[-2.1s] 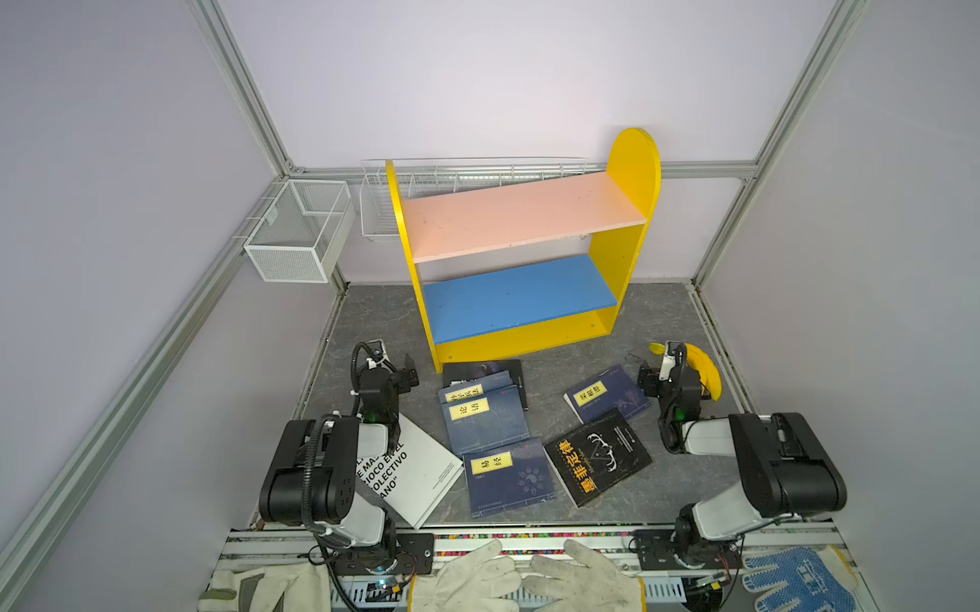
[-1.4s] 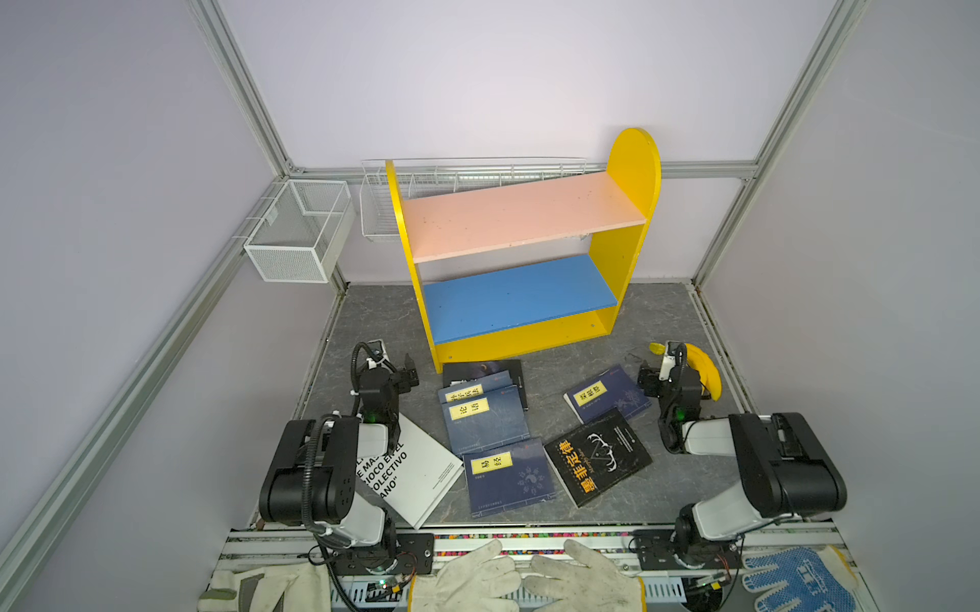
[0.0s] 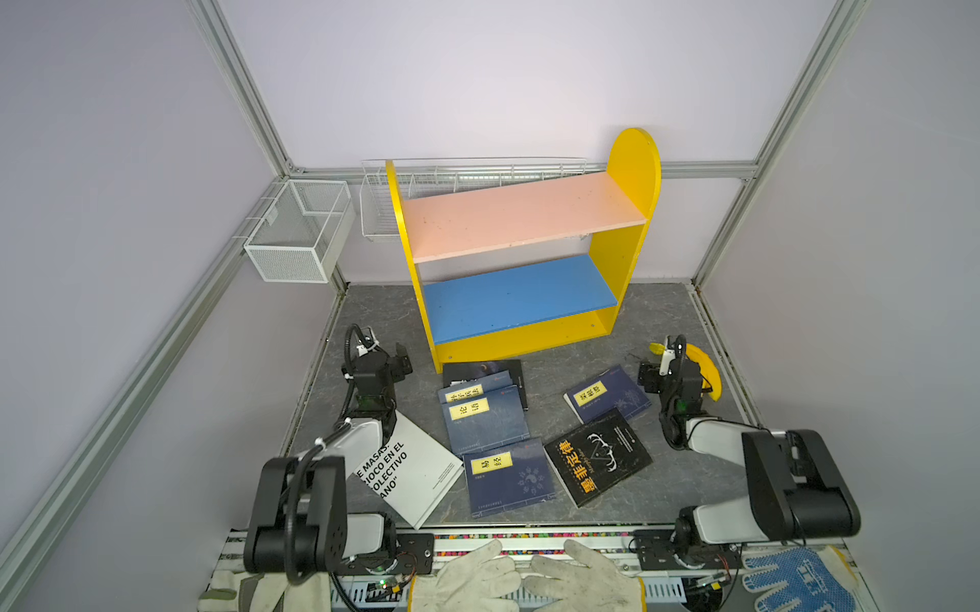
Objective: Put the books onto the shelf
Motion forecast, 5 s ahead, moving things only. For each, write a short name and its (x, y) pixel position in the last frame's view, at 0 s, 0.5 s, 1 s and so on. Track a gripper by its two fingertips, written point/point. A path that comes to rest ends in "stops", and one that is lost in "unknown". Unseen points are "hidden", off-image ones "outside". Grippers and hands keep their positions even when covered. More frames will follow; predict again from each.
blue book with yellow label: (487, 418) (487, 418) (487, 418) (487, 418) (488, 418) (491, 419) (497, 416) (505, 394) (520, 377) (527, 364) (523, 358)
robot's left gripper: (356, 356)/(396, 344) (417, 370)/(448, 353) (463, 411)/(483, 395) (438, 410)/(473, 396) (437, 416)/(472, 402) (448, 418)/(480, 402) (461, 409)/(490, 393) (467, 389)/(497, 374) (467, 384)/(497, 373) (503, 375)/(515, 371) (505, 364)/(506, 363)
robot's right gripper: (646, 358)/(681, 361) (584, 354)/(614, 356) (544, 404)/(576, 406) (533, 410)/(564, 406) (507, 406)/(533, 400) (504, 417)/(529, 412) (514, 412)/(525, 412) (529, 389)/(531, 389) (552, 364)/(554, 364) (555, 360)/(556, 360) (551, 353)/(554, 354)

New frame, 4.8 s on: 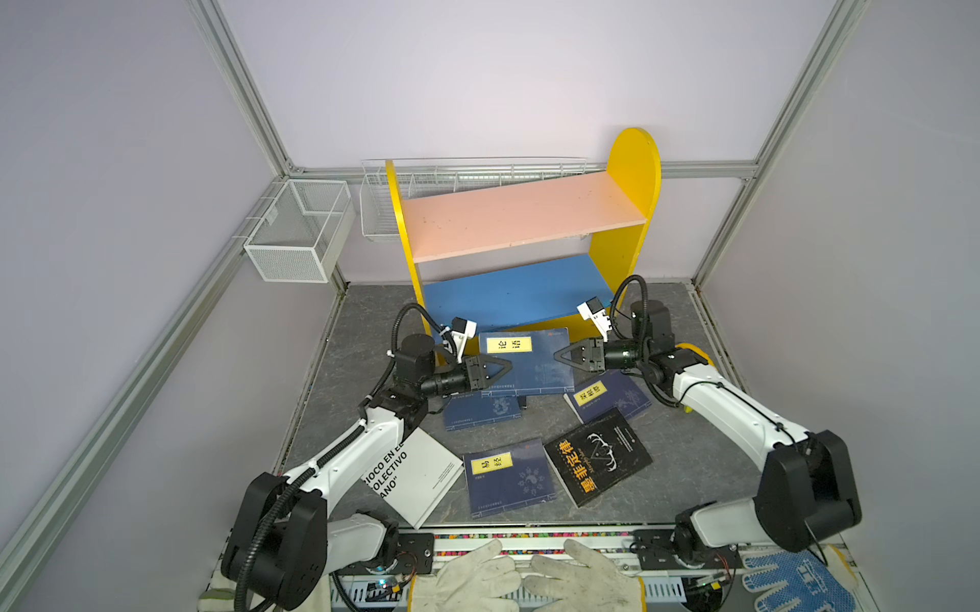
blue book with yellow label: (525, 363) (520, 351) (516, 339) (506, 326) (489, 312) (477, 303) (471, 305) stops
robot's left gripper: (505, 368)/(510, 366) (494, 350)/(495, 349) (498, 344)/(499, 343) (482, 331)/(490, 325) (403, 332)/(439, 327) (399, 364)/(436, 352) stops
robot's right gripper: (554, 357)/(555, 357) (550, 358)/(553, 359) (545, 353)/(546, 355) (537, 335)/(537, 336) (516, 309)/(517, 310) (495, 310)/(496, 311) (489, 312)/(490, 313) (488, 313)/(490, 314) (489, 308)/(501, 311) stops

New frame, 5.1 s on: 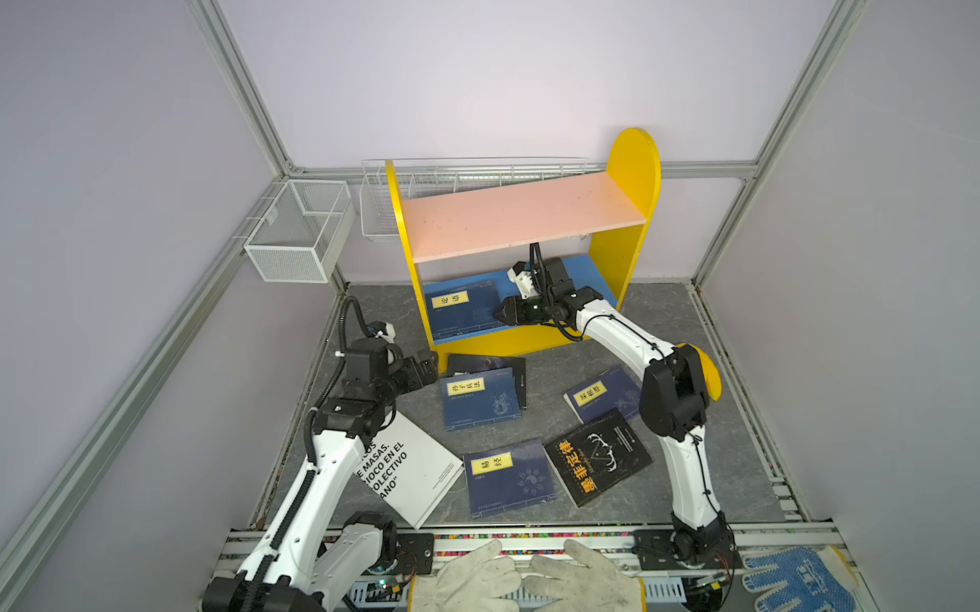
blue book with long yellow label: (481, 398) (481, 398) (482, 398) (485, 398) (485, 398) (486, 397) (489, 400) (491, 406) (493, 407) (501, 407) (513, 402)
robot's left gripper: (398, 369)/(435, 356) (421, 400)/(452, 386) (439, 405)/(467, 391) (450, 404)/(474, 390) (449, 403)/(474, 389) (451, 405)/(477, 389) (451, 410)/(483, 394) (451, 417)/(485, 401) (451, 419)/(486, 403) (461, 414)/(494, 398) (478, 404)/(508, 388)
robot's right gripper: (494, 314)/(507, 314) (530, 347)/(549, 345) (519, 395)/(537, 396) (515, 404)/(532, 409) (514, 400)/(528, 408) (516, 395)/(529, 405) (519, 396)/(532, 405) (520, 406)/(535, 412) (521, 407)/(538, 411) (517, 386)/(535, 388) (524, 393)/(544, 396)

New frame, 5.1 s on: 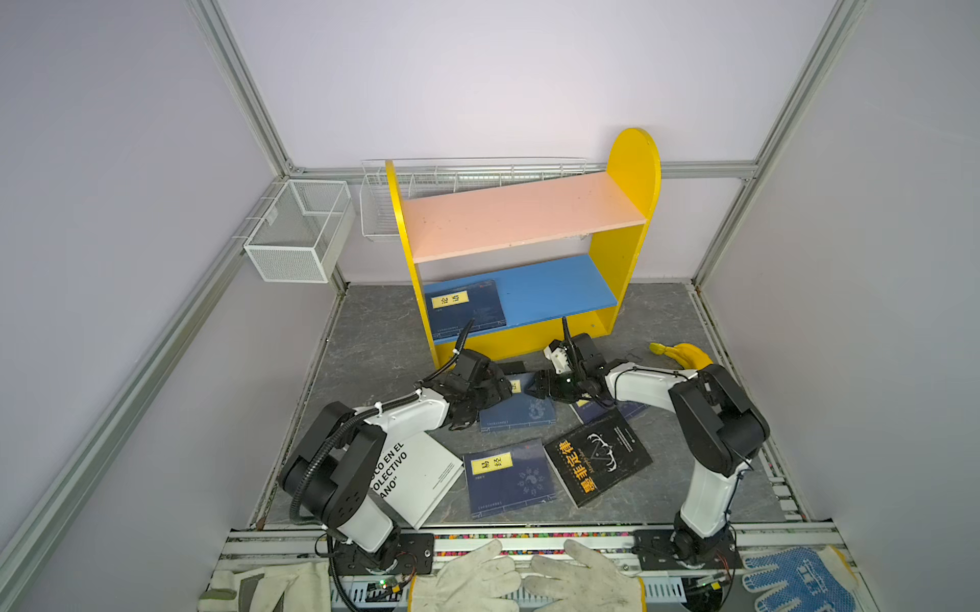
blue book with long yellow label: (516, 401) (515, 396) (515, 384) (518, 367) (519, 353) (511, 344) (502, 339) (498, 330) (490, 303) (479, 298) (465, 303)
robot's left gripper: (480, 403)/(510, 387) (481, 400)/(511, 384) (466, 390)/(494, 372) (483, 394)/(502, 378) (498, 371)/(503, 365) (492, 360)/(493, 360) (484, 353)/(485, 352) (480, 348)/(482, 347) (414, 338)/(436, 323) (395, 363)/(422, 344) (395, 368)/(423, 350)
robot's right gripper: (524, 391)/(544, 395) (537, 387)/(544, 389) (535, 382)/(538, 383) (545, 357)/(547, 358) (551, 343)/(552, 344) (548, 333)/(553, 339) (532, 352)/(535, 357) (533, 345)/(534, 347) (520, 314)/(521, 315) (505, 305)/(506, 305) (492, 306)/(494, 307)

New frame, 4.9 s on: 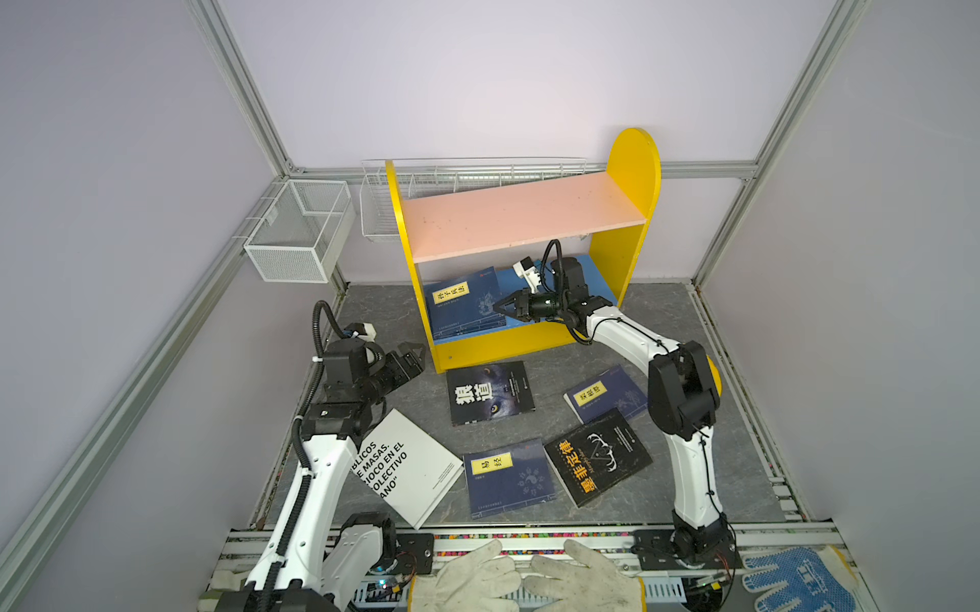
robot's left gripper: (394, 367)/(422, 348) (396, 366)/(426, 347) (410, 350)/(441, 334) (413, 337)/(445, 321) (410, 341)/(441, 324) (409, 341)/(441, 324) (416, 325)/(448, 313) (443, 393)/(476, 386) (461, 457)/(493, 450) (459, 485)/(490, 477) (469, 472)/(490, 465)
robot's right gripper: (493, 307)/(495, 308) (491, 308)/(493, 309) (491, 308)/(493, 309) (492, 312)/(493, 313) (492, 314)/(497, 316) (507, 303)/(516, 305) (515, 310)/(528, 312) (534, 380)/(550, 381) (543, 465)/(561, 463) (535, 471)/(553, 469) (534, 463)/(544, 462)

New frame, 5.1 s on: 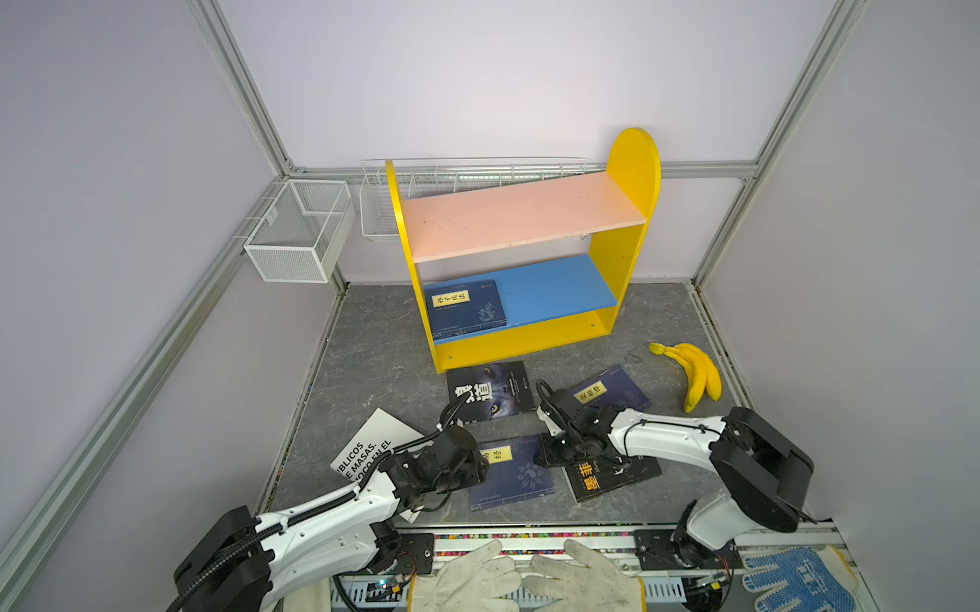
navy book with yellow label: (508, 471) (521, 457) (519, 418) (509, 380) (510, 371) (510, 360) (510, 348) (511, 340) (511, 333) stops
robot's left gripper: (470, 470)/(488, 465) (484, 451)/(487, 451) (487, 407)/(489, 407) (477, 377)/(479, 377) (477, 368)/(478, 368) (468, 365)/(470, 365) (449, 372)/(473, 358) (465, 368)/(484, 354) (475, 339)/(485, 331) (475, 330)/(477, 330) (472, 328)/(474, 328)
robot's right gripper: (534, 461)/(544, 460) (540, 448)/(550, 448) (531, 412)/(551, 417) (533, 394)/(544, 398) (536, 378)/(539, 383) (536, 374)/(536, 375) (537, 349)/(537, 350) (537, 343)/(536, 344) stops

